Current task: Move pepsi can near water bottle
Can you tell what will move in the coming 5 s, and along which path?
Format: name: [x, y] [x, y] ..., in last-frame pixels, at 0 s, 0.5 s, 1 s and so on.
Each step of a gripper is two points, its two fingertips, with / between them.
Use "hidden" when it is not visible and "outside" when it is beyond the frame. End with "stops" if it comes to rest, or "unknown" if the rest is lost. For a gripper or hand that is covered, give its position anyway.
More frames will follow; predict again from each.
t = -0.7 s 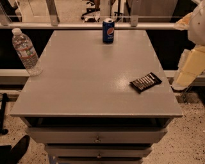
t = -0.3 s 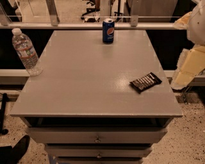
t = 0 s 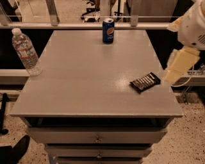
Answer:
blue Pepsi can: [108, 31] [108, 31] [108, 31] [108, 31] [108, 31] [108, 31] [108, 31] [108, 31] [108, 31] [105, 31] [97, 33]
robot gripper with yellow fingers: [164, 83]/[168, 28] [142, 71]/[152, 29] [130, 64]/[144, 29] [124, 60]/[140, 28] [116, 53]/[133, 27] [108, 45]/[124, 26] [101, 41]/[116, 25] [99, 37]/[111, 24] [98, 35]/[109, 25] [97, 32]/[101, 27] [90, 35]/[93, 29]

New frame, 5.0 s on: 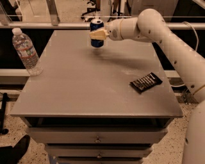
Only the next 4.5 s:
blue Pepsi can: [97, 33] [81, 40] [68, 45] [59, 48] [54, 52] [50, 55] [47, 57] [47, 58] stops
robot gripper with yellow fingers: [90, 35]/[93, 29] [74, 44]/[79, 33] [61, 49]/[66, 36] [52, 53]/[57, 37] [48, 57]/[53, 41] [43, 60]/[48, 44] [40, 63]/[45, 46] [38, 67]/[45, 45] [46, 69]/[53, 41] [61, 65]/[67, 35]

